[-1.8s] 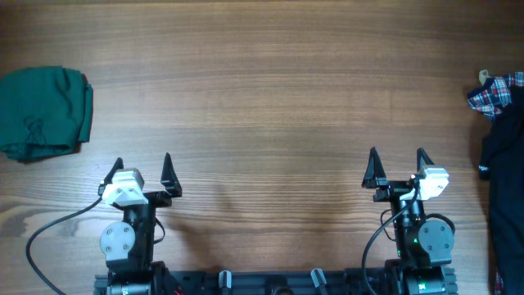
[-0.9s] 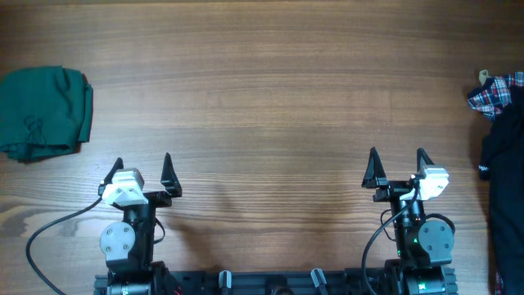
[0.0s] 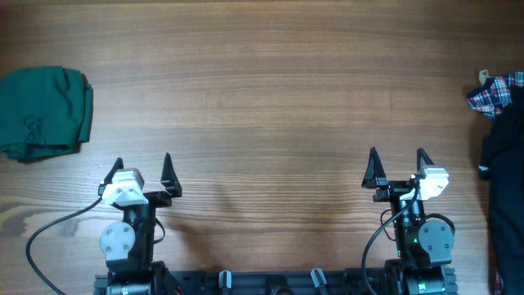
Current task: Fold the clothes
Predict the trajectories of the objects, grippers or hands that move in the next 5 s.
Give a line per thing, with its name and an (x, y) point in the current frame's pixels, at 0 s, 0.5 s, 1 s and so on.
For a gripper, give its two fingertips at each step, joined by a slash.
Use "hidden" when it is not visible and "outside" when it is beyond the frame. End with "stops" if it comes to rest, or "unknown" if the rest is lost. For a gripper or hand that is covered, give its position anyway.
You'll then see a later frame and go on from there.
black polo shirt: (509, 184) (509, 184) (509, 184) (509, 184) (509, 184) (509, 184) (475, 165) (441, 146) (407, 127) (363, 130) (319, 133)
robot's right gripper: (375, 149)/(418, 149) (375, 149)/(418, 149) (383, 145)/(429, 146) (448, 61)/(502, 76) (507, 101)/outside (496, 130)/(519, 146) (501, 139)/(503, 140) outside (373, 51)/(373, 51) (215, 111)/(215, 111) (193, 126)/(193, 126)

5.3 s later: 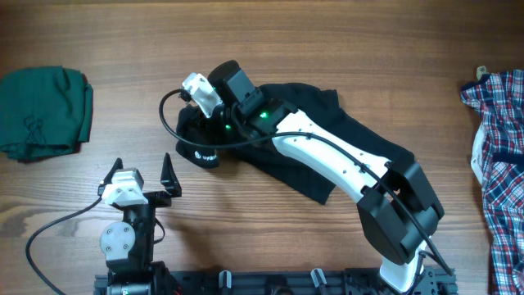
robot's left gripper: (121, 160)/(164, 154) (121, 160)/(164, 154) (121, 160)/(164, 154) (121, 160)/(164, 154) (121, 160)/(164, 154) (121, 159)/(165, 154) (157, 145)/(192, 146) (178, 129)/(206, 120) (171, 124)/(196, 123) (195, 117)/(197, 117) (183, 108)/(183, 108)
robot's right gripper: (189, 124)/(189, 124) (195, 113)/(196, 113) (195, 113)/(195, 112) (194, 112)/(195, 112) (194, 111)/(194, 111) (194, 111)/(194, 111) (190, 104)/(191, 103) (194, 98)/(196, 97) (192, 94)/(194, 93) (192, 94)/(193, 92) (185, 94)/(208, 70)

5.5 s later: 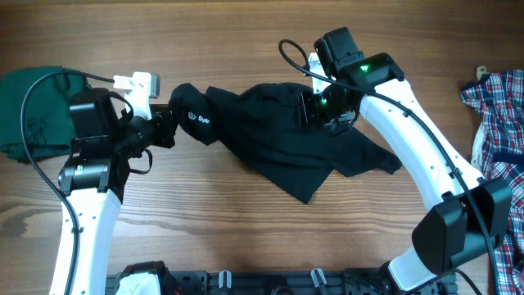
black polo shirt: (283, 133) (282, 133) (277, 133) (269, 130) (267, 118) (270, 111) (270, 109) (265, 103) (270, 93) (268, 91) (266, 88)
robot's left gripper: (181, 107)/(181, 107) (180, 105)/(180, 105) (180, 104)/(180, 104) (182, 108)/(182, 108) (181, 108)/(181, 108) (178, 105)/(178, 105) (178, 105)/(179, 105) (177, 102)/(178, 102) (155, 75)/(156, 75) (130, 34)/(130, 34) (116, 62)/(116, 62)
robot's right gripper: (297, 121)/(318, 118) (306, 177)/(327, 183) (307, 185)/(324, 193) (313, 167)/(329, 174) (330, 121)/(345, 124) (329, 131)/(348, 137) (306, 147)/(325, 150) (353, 80)/(353, 80) (381, 41)/(382, 41) outside (487, 7)/(487, 7)

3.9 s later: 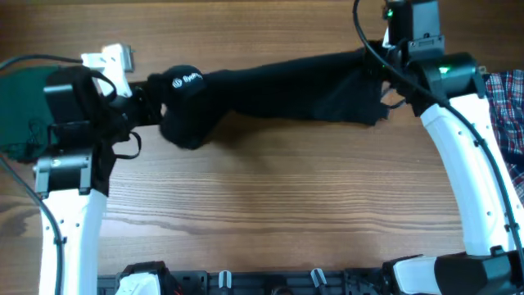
black polo shirt: (270, 93) (268, 91) (266, 89) (266, 126) (266, 141) (255, 109) (262, 100) stops
robot's left gripper: (162, 84)/(162, 84) (133, 33)/(133, 33) (112, 49)/(112, 49) (101, 113)/(102, 113) (108, 108)/(109, 108) (148, 42)/(149, 42) (186, 23)/(186, 22) (178, 4)/(204, 2) (223, 75)/(223, 75) (200, 99)/(200, 99) (188, 132)/(188, 132)
robot's right gripper: (380, 53)/(381, 53) outside outside (484, 66)/(484, 66) (428, 83)/(429, 83) (377, 34)/(377, 34) (351, 17)/(351, 17) (330, 5)/outside (336, 60)/(337, 60) (352, 84)/(352, 84) (355, 88)/(356, 88)

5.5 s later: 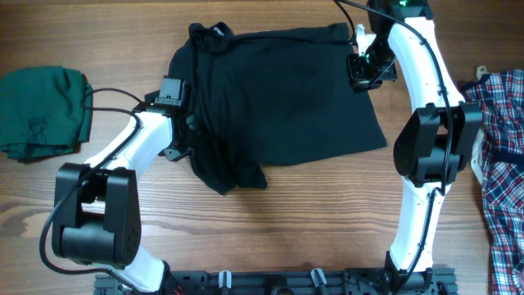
black polo shirt: (262, 102) (260, 102) (258, 102) (258, 102) (258, 102) (276, 113) (283, 117) stops
robot's left gripper: (193, 147)/(193, 147) (148, 136)/(148, 136) (191, 123)/(196, 121) (209, 117)/(217, 116) (200, 112)/(209, 110) (199, 112)/(209, 110) (190, 87)/(229, 78) (211, 71)/(233, 66) (220, 31)/(236, 29) (225, 29)/(239, 27) (217, 45)/(233, 40)
robot's right gripper: (356, 90)/(356, 90) (356, 89)/(356, 89) (357, 97)/(357, 97) (357, 131)/(357, 131) (359, 143)/(360, 143) (391, 169)/(391, 169) (378, 87)/(380, 88) (349, 52)/(350, 52) (339, 85)/(339, 85) (339, 91)/(340, 91) (339, 91)/(340, 91)

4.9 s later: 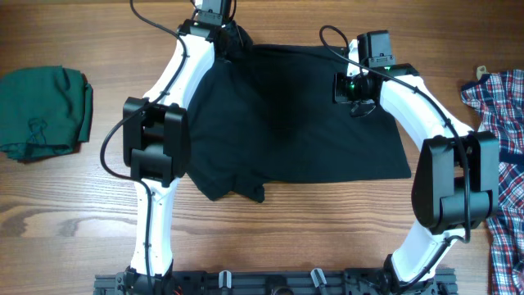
robot's left gripper: (218, 43)/(234, 38) (218, 47)/(233, 42) (225, 33)/(225, 33) (199, 12)/(222, 2) (243, 47)/(243, 47) (238, 38)/(238, 38) (239, 49)/(239, 49) (221, 34)/(221, 34) (205, 30)/(205, 30) (230, 59)/(230, 59) (247, 79)/(247, 79)
robot's right gripper: (339, 91)/(340, 91) (339, 91)/(340, 91) (340, 91)/(340, 91) (345, 91)/(345, 91) (346, 90)/(346, 90) (346, 90)/(346, 90) (346, 92)/(346, 92) (346, 91)/(346, 91) (346, 89)/(347, 89) (361, 54)/(361, 54) (357, 48)/(357, 48)

